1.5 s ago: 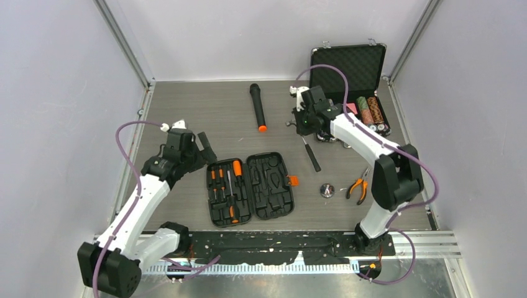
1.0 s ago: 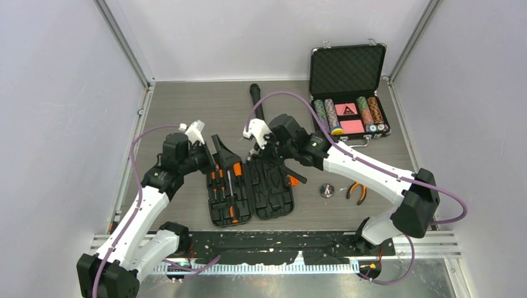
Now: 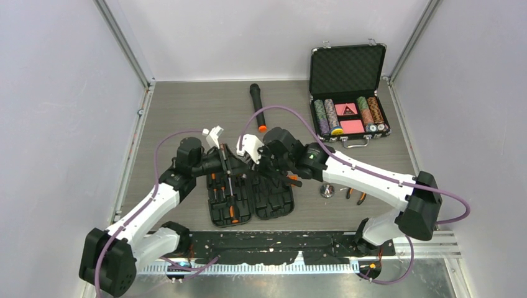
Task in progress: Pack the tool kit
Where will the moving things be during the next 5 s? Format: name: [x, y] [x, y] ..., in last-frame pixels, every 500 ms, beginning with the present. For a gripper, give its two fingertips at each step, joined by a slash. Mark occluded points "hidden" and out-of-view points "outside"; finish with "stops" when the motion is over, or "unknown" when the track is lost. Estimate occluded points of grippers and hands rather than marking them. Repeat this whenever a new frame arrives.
claw hammer with black handle: [273, 173] [264, 172] [256, 171] [255, 166] [257, 160] [256, 157] [253, 155] [253, 152] [263, 167] [267, 186] [265, 189]
robot's left gripper: [251, 169]/[252, 169] [241, 171]/[242, 170] [237, 172]/[238, 171] [240, 169]/[241, 168] [242, 164]/[243, 164] [239, 159]/[241, 160] [236, 161]/[238, 162] [230, 162]/[240, 163] [208, 165]/[230, 165] [212, 178]/[235, 178] [212, 181]/[235, 181]
robot's right gripper: [256, 173]/[260, 161] [277, 149]/[298, 143] [274, 159]/[289, 165] [256, 159]/[267, 172] [246, 151]/[253, 165] [248, 155]/[252, 165] [246, 153]/[248, 159] [248, 152]/[248, 155] [260, 171]/[262, 172] [265, 189]/[267, 189] [264, 193]/[266, 192]

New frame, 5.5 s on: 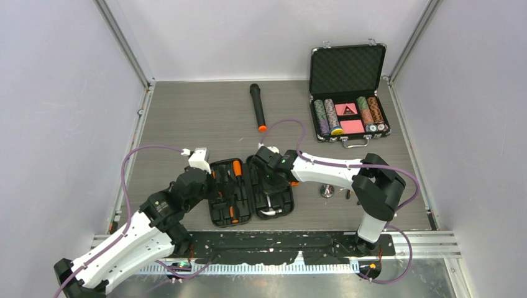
robot's left gripper: [213, 182]/[236, 182] [215, 183]/[238, 183] [228, 174]/[247, 174] [256, 164]/[260, 164] [263, 170]/[264, 170] [266, 172]/[266, 172] [265, 171]/[266, 171] [262, 162]/[264, 162] [262, 170]/[262, 170] stops
robot's right gripper: [267, 194]/[269, 194] [261, 194]/[270, 193] [270, 189]/[274, 188] [268, 207]/[269, 207] [269, 209]/[270, 208] [269, 210]/[270, 209] [268, 208]/[269, 208] [269, 200]/[270, 199] [270, 207]/[271, 207] stops

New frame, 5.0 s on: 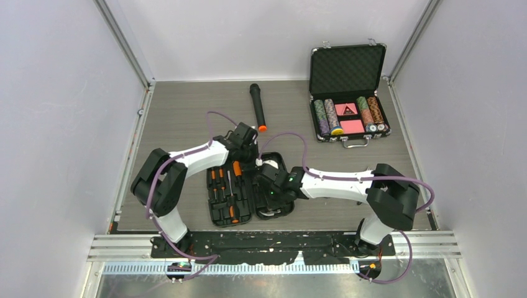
small round tape measure: hidden [327, 190] [327, 190] [327, 190] [327, 190] [324, 181] [280, 155] [274, 159] stops
robot's left gripper: [261, 171]/[262, 171] [247, 138]/[263, 137] [176, 135]/[205, 134] [153, 154]/[183, 148] [152, 152]/[181, 146] [151, 152]/[181, 146] [150, 152]/[180, 146] [151, 152]/[180, 146] [152, 152]/[182, 146] [154, 151]/[184, 146] [191, 146]/[216, 144]
robot's right gripper: [269, 208]/[270, 207] [293, 169]/[311, 166] [322, 187]/[345, 188] [317, 188]/[337, 189] [319, 189]/[335, 190] [318, 181]/[333, 181] [276, 154]/[290, 150] [267, 160]/[279, 155] [267, 162]/[280, 156] [265, 157]/[280, 151] [280, 154]/[293, 151]

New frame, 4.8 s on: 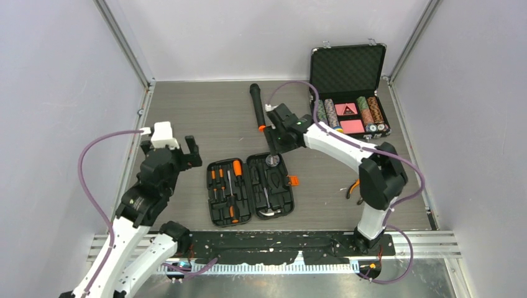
robot's left gripper: [170, 148]/[197, 145] [234, 157]/[252, 156] [263, 153]/[270, 153] [267, 156]/[271, 156] [267, 160]/[268, 160] [268, 160]/[268, 160] [268, 160]/[268, 160] [262, 159]/[269, 159] [247, 129]/[268, 128] [189, 146]/[216, 148] [173, 159]/[201, 160]
robot's right gripper: [274, 153]/[287, 149] [279, 157]/[290, 156] [277, 156]/[286, 155] [279, 157]/[286, 157] [279, 158]/[285, 158] [280, 159]/[283, 159] [281, 159]/[283, 159] [283, 157]/[287, 158] [306, 132]/[321, 134] [351, 161]/[370, 170] [360, 173]/[373, 180]

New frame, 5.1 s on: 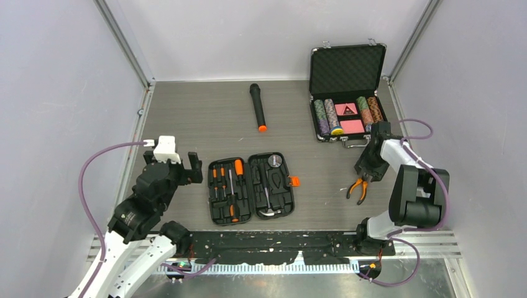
orange-handled pliers: [358, 186] [335, 178] [312, 170] [299, 162] [288, 155] [280, 159] [269, 168] [264, 176] [263, 180] [266, 179] [274, 173]
robot's left gripper: [173, 159]/[201, 160] [179, 158]/[206, 161] [221, 163]/[243, 166] [259, 162]/[278, 169] [276, 163]/[291, 171] [285, 171]/[288, 173] [262, 184]/[264, 187] [249, 187]/[250, 191] [247, 189]/[248, 193] [243, 183]/[246, 195] [208, 152]/[231, 171]
robot's right gripper: [360, 174]/[372, 181] [350, 173]/[354, 176] [311, 162]/[316, 163] [293, 148]/[297, 149] [287, 149]/[291, 150] [289, 152]/[294, 153] [302, 174]/[310, 159] [288, 176]/[288, 156] [274, 185]/[271, 174] [269, 181]/[268, 178] [290, 178]/[292, 177]

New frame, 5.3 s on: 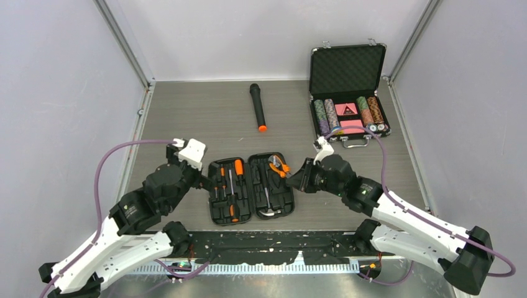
orange-handled pliers: [280, 169] [274, 173] [276, 177] [276, 182] [277, 186] [277, 188] [277, 189] hidden hidden [278, 191] [278, 191]
robot's left gripper: [191, 152]/[218, 165] [164, 154]/[194, 157] [157, 155]/[188, 155] [156, 155]/[187, 155] [158, 155]/[189, 155] [192, 154]/[218, 158] [216, 165]/[240, 168] [227, 175]/[250, 177] [231, 179]/[253, 181] [236, 182]/[257, 182] [245, 179]/[262, 179]
robot's right gripper: [288, 181]/[289, 181] [276, 185]/[278, 186] [277, 189]/[278, 191] [273, 189]/[278, 198] [274, 189]/[287, 204] [273, 182]/[296, 179] [274, 193]/[290, 185] [278, 195]/[290, 187] [280, 195]/[287, 190] [279, 194]/[282, 191] [279, 192]/[282, 190]

